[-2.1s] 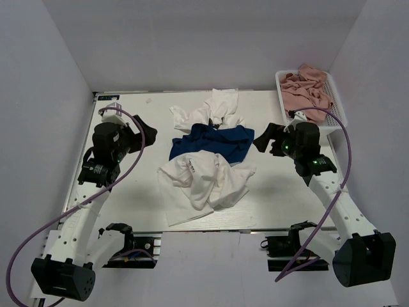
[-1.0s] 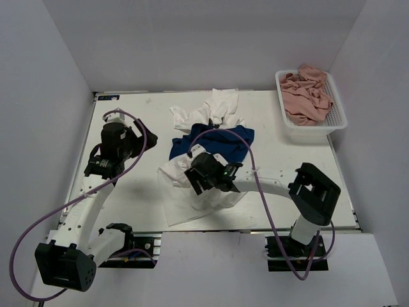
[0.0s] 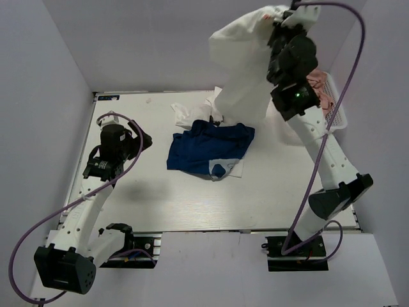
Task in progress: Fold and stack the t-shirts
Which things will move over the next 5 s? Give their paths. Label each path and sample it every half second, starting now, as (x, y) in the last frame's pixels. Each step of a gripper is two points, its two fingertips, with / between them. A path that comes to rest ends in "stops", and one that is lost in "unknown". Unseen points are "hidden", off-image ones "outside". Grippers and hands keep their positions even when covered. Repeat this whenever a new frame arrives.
white t-shirt with small logo: (252, 61) (310, 64) (309, 99) stops
navy blue t-shirt: (210, 147) (210, 147) (210, 147) (210, 147) (210, 147) (207, 149) (216, 131) (273, 80) (323, 76) (311, 102) (312, 102)
robot's left gripper: (132, 148)/(149, 137) (128, 151)/(146, 139) (128, 153)/(146, 141) (131, 156)/(148, 144) (133, 162)/(150, 150) (132, 162)/(149, 149) (133, 162)/(150, 149) (137, 154)/(154, 142) (141, 145)/(158, 134) (152, 145)/(169, 136) (172, 131)/(188, 124)
robot's right gripper: (286, 16)/(286, 16) (337, 16)/(337, 16) (307, 94)/(325, 100) (241, 94)/(262, 92) (203, 170)/(219, 160) (211, 161)/(211, 161) (226, 119)/(226, 119) (304, 26)/(304, 26) (329, 53)/(329, 53) (316, 108)/(326, 113) (304, 74)/(325, 79)

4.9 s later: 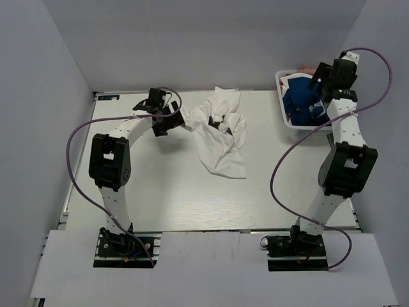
white t-shirt with robot arm print: (217, 132) (219, 132) (219, 132) (212, 133) (204, 133) (202, 109) (204, 120) (211, 156) (212, 155) (212, 155) (207, 155)
robot's left gripper: (167, 133)/(184, 126) (174, 127)/(189, 119) (185, 124)/(185, 124) (164, 138)/(164, 138) (150, 132)/(150, 132) (118, 99)/(118, 99) (81, 83)/(81, 83) (126, 115)/(126, 115) (125, 144)/(144, 134) (152, 113)/(170, 108) (144, 138)/(160, 130)
robot's right gripper: (313, 84)/(333, 92) (250, 84)/(269, 83) (230, 98)/(246, 97) (225, 104)/(232, 103) (228, 102)/(228, 102) (280, 52)/(280, 52) (313, 48)/(313, 48) (246, 79)/(246, 79) (231, 113)/(248, 111) (238, 166)/(255, 168) (238, 154)/(256, 157)

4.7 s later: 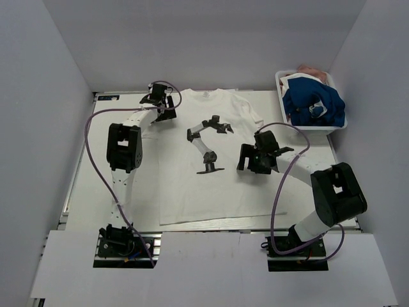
white t-shirt with robot arm print: (212, 155) (204, 155) (201, 159) (199, 163) (199, 163) (203, 163) (206, 162) (208, 161) (208, 161) (206, 157) (203, 149)
robot's left gripper: (153, 122)/(170, 118) (140, 169)/(156, 159) (159, 177)/(175, 166) (158, 104)/(176, 97) (157, 113)/(174, 113) (162, 115)/(168, 115) (147, 102)/(147, 102) (136, 94)/(152, 90) (152, 99)/(169, 94) (162, 121)/(177, 116) (151, 111)/(165, 103)
robot's right gripper: (238, 168)/(255, 171) (235, 136)/(252, 139) (222, 117)/(239, 116) (225, 169)/(241, 166) (230, 172)/(246, 171) (237, 170)/(253, 170) (239, 170)/(255, 170) (238, 170)/(255, 169) (240, 129)/(257, 132) (241, 123)/(257, 125) (245, 109)/(260, 114)

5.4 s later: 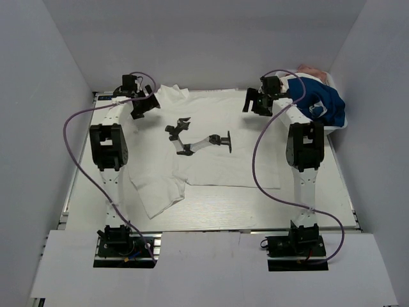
white t-shirt with robot arm print: (199, 143) (199, 143) (199, 143) (199, 143) (199, 141) (200, 138) (201, 129) (202, 123) (202, 123) (201, 130) (201, 145)
robot's left gripper: (145, 115)/(159, 107) (141, 192)/(158, 179) (145, 224)/(158, 213) (156, 213)/(156, 213) (158, 187)/(158, 187) (160, 155)/(160, 155) (162, 112)/(162, 112) (158, 102)/(158, 102) (146, 101)/(162, 96) (145, 137)/(161, 130) (138, 173)/(154, 162)
robot's right gripper: (243, 111)/(259, 114) (249, 133)/(267, 137) (263, 148)/(281, 156) (265, 182)/(284, 190) (267, 179)/(272, 182) (269, 169)/(269, 169) (270, 141)/(270, 141) (272, 134)/(272, 134) (257, 129)/(275, 134) (245, 140)/(262, 144) (249, 166)/(267, 170)

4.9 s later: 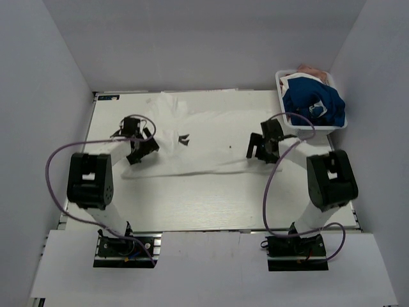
white t-shirt with robot arm print: (201, 139) (202, 168) (202, 168) (202, 168) (202, 168) (202, 168) (202, 168) (202, 168) (202, 168) (202, 174) (202, 182)
robot's left gripper: (140, 161)/(156, 151) (131, 168)/(148, 155) (143, 109)/(159, 102) (156, 114)/(158, 113) (157, 118)/(157, 118) (156, 119)/(156, 119) (148, 105)/(164, 100) (153, 118)/(159, 117) (153, 125)/(153, 125) (145, 151)/(145, 151) (134, 182)/(134, 182)
robot's right gripper: (248, 158)/(266, 162) (248, 159)/(267, 163) (248, 125)/(265, 129) (252, 118)/(269, 122) (260, 125)/(264, 126) (262, 126)/(262, 126) (263, 124)/(263, 124) (264, 123)/(264, 123) (264, 125)/(264, 125) (273, 131)/(273, 131) (288, 146)/(288, 146)

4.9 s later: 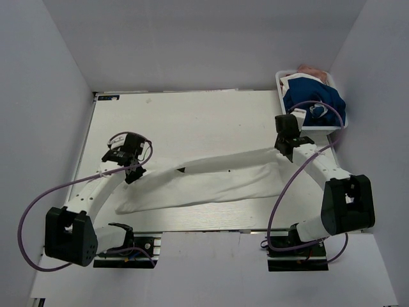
white t-shirt with robot arm print: (202, 182) (202, 182) (203, 180) (208, 163) (211, 158) (212, 158) (212, 158) (212, 158) (212, 157) (212, 142) (211, 132)
robot's left gripper: (135, 178)/(135, 178) (126, 200)/(142, 188) (141, 183)/(158, 171) (160, 149)/(176, 141) (209, 107)/(218, 99) (207, 109)/(218, 100) (184, 167)/(201, 163) (185, 223)/(199, 221) (197, 219)/(197, 219) (201, 169)/(201, 169) (195, 136)/(195, 136)
robot's right gripper: (286, 144)/(286, 144) (277, 162)/(294, 168) (261, 152)/(279, 158) (240, 173)/(257, 175) (208, 230)/(218, 217) (208, 220)/(220, 205) (226, 227)/(242, 219) (232, 231)/(241, 226) (237, 221)/(237, 221) (232, 179)/(232, 179) (229, 141)/(229, 141)

